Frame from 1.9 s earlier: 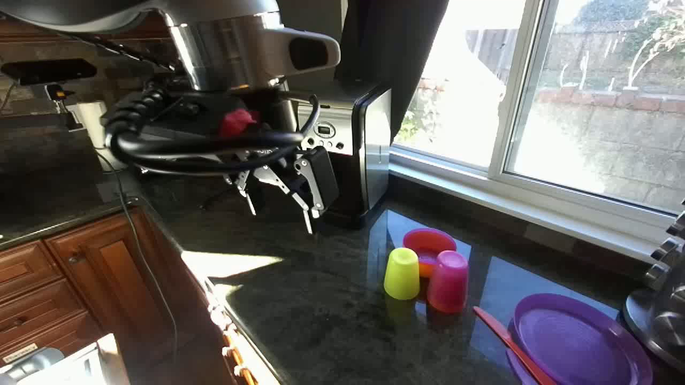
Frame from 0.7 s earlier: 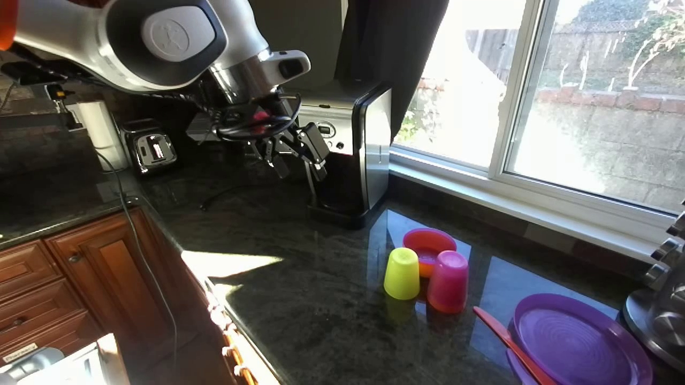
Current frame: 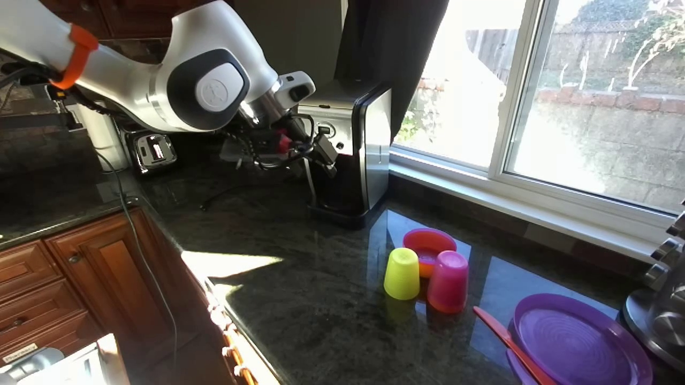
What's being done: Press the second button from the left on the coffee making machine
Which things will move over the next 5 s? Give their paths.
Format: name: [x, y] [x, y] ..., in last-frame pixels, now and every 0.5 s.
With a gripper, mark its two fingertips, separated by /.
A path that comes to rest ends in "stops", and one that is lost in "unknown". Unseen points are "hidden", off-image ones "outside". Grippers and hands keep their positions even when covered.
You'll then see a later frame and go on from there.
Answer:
gripper: [333, 175]/[302, 174] [334, 166]/[309, 166] [323, 156]/[316, 156] [317, 154]/[317, 154] [318, 154]/[318, 154] [319, 153]/[319, 153] [320, 148]/[320, 148] stops

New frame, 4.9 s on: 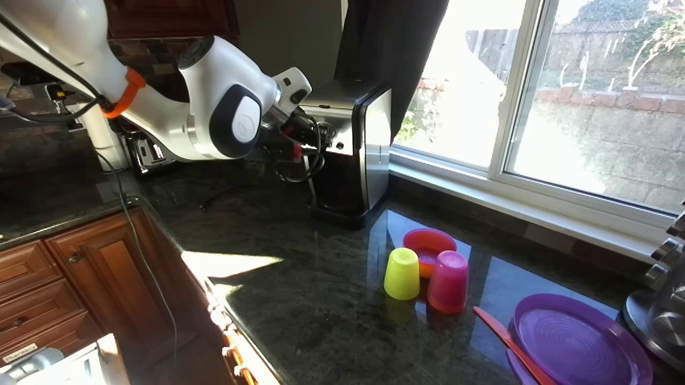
gripper: [325, 148]/[325, 148] [325, 148]/[324, 148] [325, 148]/[324, 148] [328, 146]/[327, 146] [327, 146]/[327, 146] [318, 143]/[317, 143] [319, 142]/[318, 142] [322, 165]/[317, 163] [307, 177]/[285, 170] [298, 176]/[268, 166] [295, 163]/[263, 155]

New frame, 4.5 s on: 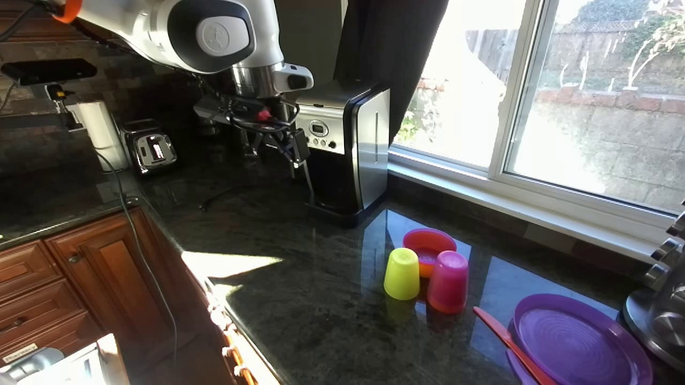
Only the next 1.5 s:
gripper: [298, 176]/[267, 166] [296, 162]/[263, 154] [304, 140]/[272, 139] [305, 132]/[273, 133]

